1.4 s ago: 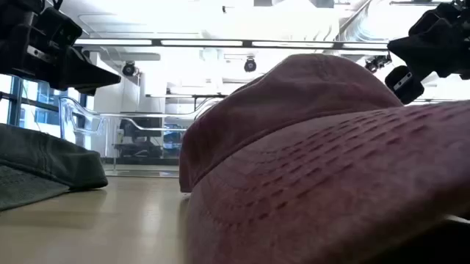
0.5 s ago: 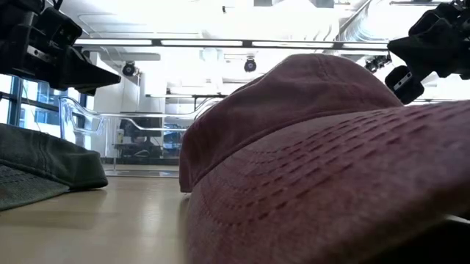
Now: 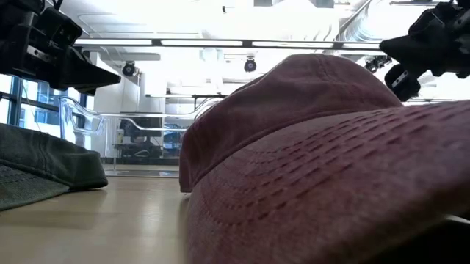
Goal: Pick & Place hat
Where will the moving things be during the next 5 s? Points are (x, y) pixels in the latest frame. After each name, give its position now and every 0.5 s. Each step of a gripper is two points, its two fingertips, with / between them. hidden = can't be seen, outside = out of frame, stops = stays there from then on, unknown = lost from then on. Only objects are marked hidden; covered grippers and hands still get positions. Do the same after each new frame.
maroon baseball cap: (330, 165) (330, 165) (330, 165) (330, 164) (330, 163) (330, 162) (302, 132) (267, 95) (259, 78) (226, 82) (165, 90)
left gripper: (120, 80)/(118, 77) (115, 66)/(113, 63) (110, 52)/(109, 49) (105, 41)/(104, 37) (100, 33)/(98, 30) (95, 26)/(93, 22) outside outside outside outside outside
right gripper: (380, 47)/(381, 43) outside outside outside outside (305, 59)/(312, 57) outside outside outside outside outside

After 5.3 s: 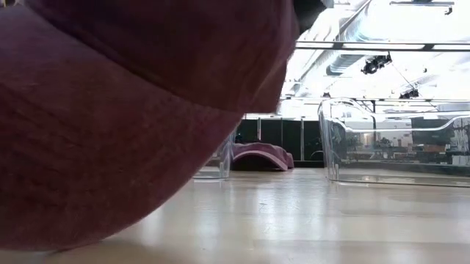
maroon baseball cap: (128, 95) (128, 98) (128, 43) (141, 48) (171, 86) (224, 114) (246, 109) (250, 101) (302, 59) (354, 17) (399, 15)

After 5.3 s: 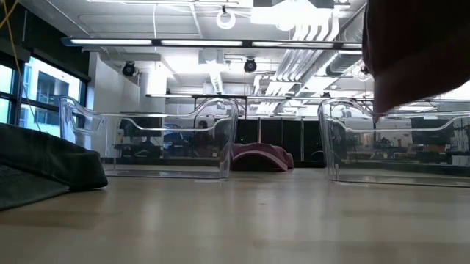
maroon baseball cap: (424, 37) (375, 101) (353, 89) (391, 98) (319, 106) (305, 104) (308, 97) (303, 95) (296, 95) (289, 95) (283, 95)
clear plastic bin: (420, 142) (420, 142) (412, 142) (409, 142) (406, 142) (399, 142) (397, 142) (389, 142) (381, 142) (373, 142) (366, 142)
left gripper: outside (212, 7)/(214, 3) outside (167, 9)/(169, 6) (167, 32)/(170, 27) (170, 37)/(173, 32) (170, 35)/(174, 30) (172, 34)/(175, 29) (181, 40)/(184, 36) (190, 46)/(194, 42) (200, 53)/(203, 48)
right gripper: outside (325, 67)/(330, 67) (310, 49)/(316, 49) (348, 57)/(354, 56) (275, 81)/(281, 79) (247, 76)/(254, 73) (250, 32)/(255, 31) (251, 27)/(256, 27) (247, 24)/(251, 24) (242, 20)/(246, 22) (238, 17)/(242, 19)

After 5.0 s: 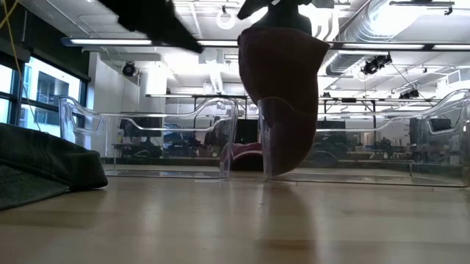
maroon baseball cap: (283, 95) (287, 98) (328, 111) (383, 129) (383, 128) (374, 124) (364, 120) (380, 78) (354, 92) (290, 106) (266, 104)
clear plastic bin: (366, 142) (366, 142) (366, 142) (366, 142) (366, 142) (361, 142) (357, 142) (355, 142) stops
clear plastic bin: (149, 139) (149, 139) (149, 139) (149, 139) (149, 139) (149, 139) (149, 139) (149, 139) (160, 139) stops
left gripper: (200, 53)/(203, 48) (223, 35)/(226, 29) (230, 29)/(233, 23) (232, 45)/(235, 40) (224, 59)/(228, 54) (224, 61)/(228, 55) (225, 62)/(228, 57) (226, 99)/(232, 93) (240, 111)/(244, 105) (234, 88)/(238, 82) (227, 53)/(230, 47)
right gripper: (238, 17)/(242, 19) (232, 18)/(235, 21) (227, 30)/(231, 34) outside (399, 18)/(459, 57) (388, 34)/(427, 58) (377, 51)/(395, 58) (359, 19)/(367, 18) (321, 45)/(328, 45) (257, 63)/(263, 61) (224, 61)/(230, 61)

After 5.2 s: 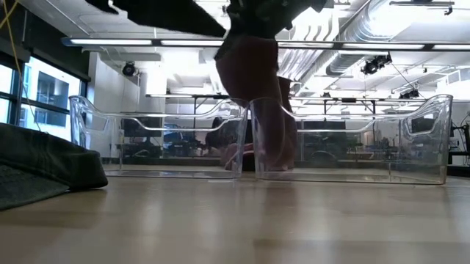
maroon baseball cap: (260, 101) (251, 98) (250, 98) (252, 97) (255, 96) stops
clear plastic bin: (351, 142) (341, 142) stops
left gripper: (224, 37)/(227, 32) (212, 29)/(215, 23) (192, 7)/(195, 1) (185, 19)/(188, 14) (178, 31)/(181, 26) (170, 43)/(174, 38) (183, 48)/(186, 43) (196, 54)/(199, 49) (206, 51)/(211, 42) (215, 49)/(221, 35) (217, 57)/(224, 38)
right gripper: (214, 58)/(220, 59) (203, 41)/(206, 44) (199, 29)/(203, 32) (204, 21)/(208, 24) (209, 12)/(213, 15) (214, 3)/(218, 7) (210, 14)/(214, 18) (206, 26)/(210, 30) (207, 26)/(211, 30) (209, 23)/(213, 28) (209, 22)/(214, 27)

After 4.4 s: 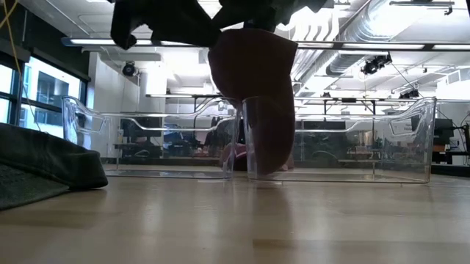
left gripper: (214, 47)/(220, 34) (216, 56)/(223, 37) (218, 64)/(226, 40) (218, 74)/(218, 61) (216, 75)/(216, 66) (218, 74)/(218, 65) (219, 74)/(219, 65) (218, 77)/(219, 68) outside outside (179, 8)/(182, 2)
right gripper: (209, 23)/(213, 28) (209, 22)/(214, 27) (210, 21)/(214, 26) (227, 10)/(233, 13) outside (319, 93)/(311, 75) (293, 97)/(286, 82) (287, 93)/(283, 84) (303, 76)/(301, 69) (329, 52)/(325, 46) outside

